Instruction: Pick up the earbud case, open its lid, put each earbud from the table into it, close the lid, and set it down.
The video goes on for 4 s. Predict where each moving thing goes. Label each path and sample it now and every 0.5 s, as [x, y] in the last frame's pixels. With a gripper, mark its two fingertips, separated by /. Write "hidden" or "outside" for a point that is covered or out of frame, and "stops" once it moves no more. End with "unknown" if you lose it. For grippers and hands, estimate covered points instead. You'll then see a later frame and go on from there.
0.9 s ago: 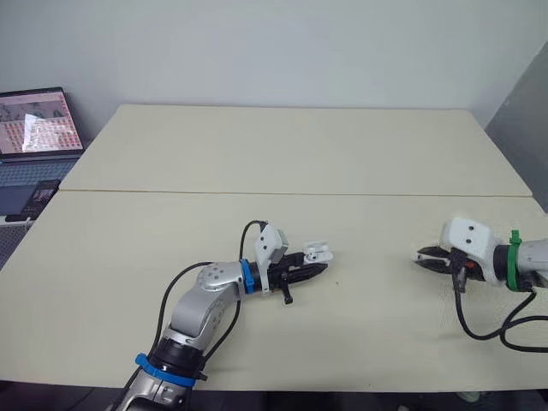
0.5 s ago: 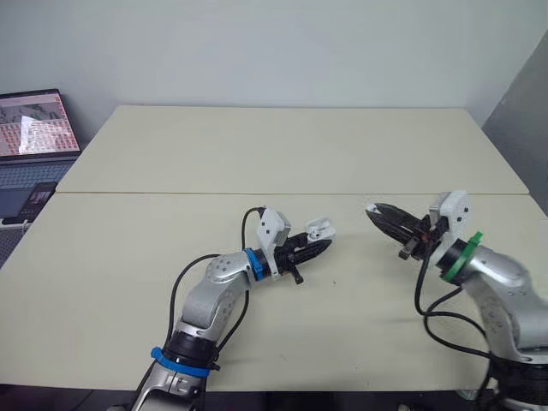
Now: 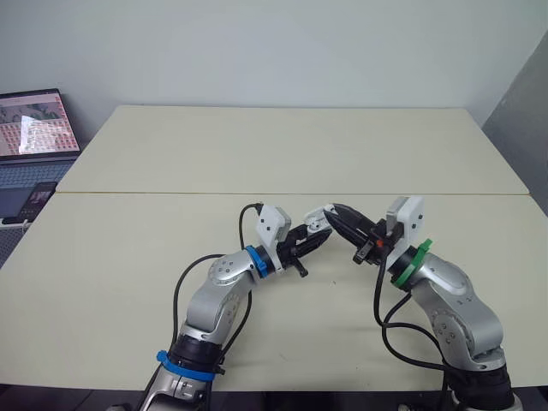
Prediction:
white earbud case: [319, 220] [319, 220] [319, 231] [323, 243] [330, 255] [333, 258] [334, 255] [323, 259] [315, 263]
white earbud: [329, 209] [330, 213] [327, 229] hidden hidden hidden hidden hidden hidden
left gripper: [331, 229]/[322, 221] [332, 229]/[323, 221] [332, 241]/[323, 231] [335, 252]/[328, 241] [340, 263]/[334, 249] [343, 265]/[337, 251] [344, 261]/[338, 249] [316, 266]/[304, 243] [294, 270]/[277, 239]
right gripper: [324, 211]/[331, 204] [325, 215]/[333, 208] [338, 205]/[352, 192] [342, 216]/[353, 205] [339, 241]/[341, 238] [333, 230]/[335, 226] [350, 241]/[352, 238] [374, 270]/[385, 254] [394, 293]/[412, 266]

